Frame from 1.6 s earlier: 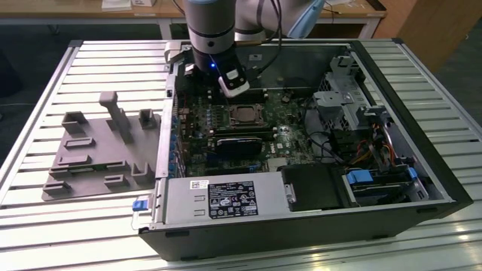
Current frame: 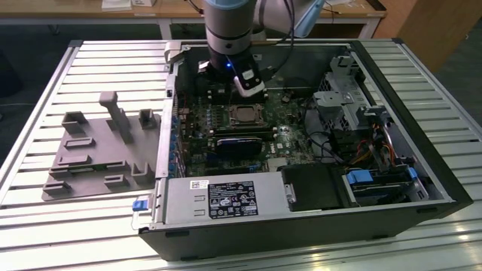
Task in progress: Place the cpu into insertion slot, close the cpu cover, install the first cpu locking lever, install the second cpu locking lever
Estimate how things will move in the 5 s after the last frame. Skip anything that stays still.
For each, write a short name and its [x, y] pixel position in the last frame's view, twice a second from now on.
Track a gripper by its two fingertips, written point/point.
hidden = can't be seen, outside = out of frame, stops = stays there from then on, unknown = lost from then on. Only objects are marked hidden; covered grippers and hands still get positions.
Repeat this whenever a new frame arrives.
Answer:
first cpu locking lever: [232, 97] [234, 98] [236, 99] [238, 99] stops
gripper: [229, 92]/[229, 92] [234, 91]/[234, 91] [236, 92]/[236, 92] [238, 94]/[238, 94] [239, 97]/[239, 97] [239, 101]/[239, 101] [240, 101]/[240, 101] [243, 100]/[243, 100] [246, 99]/[246, 99] stops

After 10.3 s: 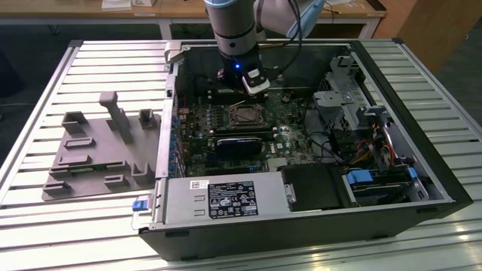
second cpu locking lever: [256, 114] [256, 114] [253, 115] [247, 117] stops

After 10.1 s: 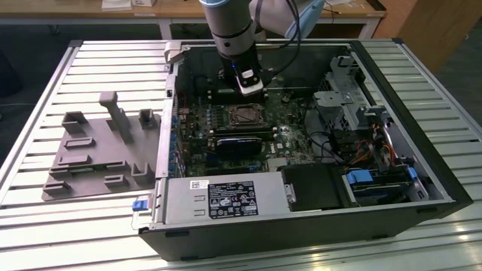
gripper: [250, 101]/[250, 101] [250, 101]/[250, 101] [249, 103]/[249, 103] [249, 106]/[249, 106] [249, 109]/[249, 109] [249, 112]/[249, 112] stops

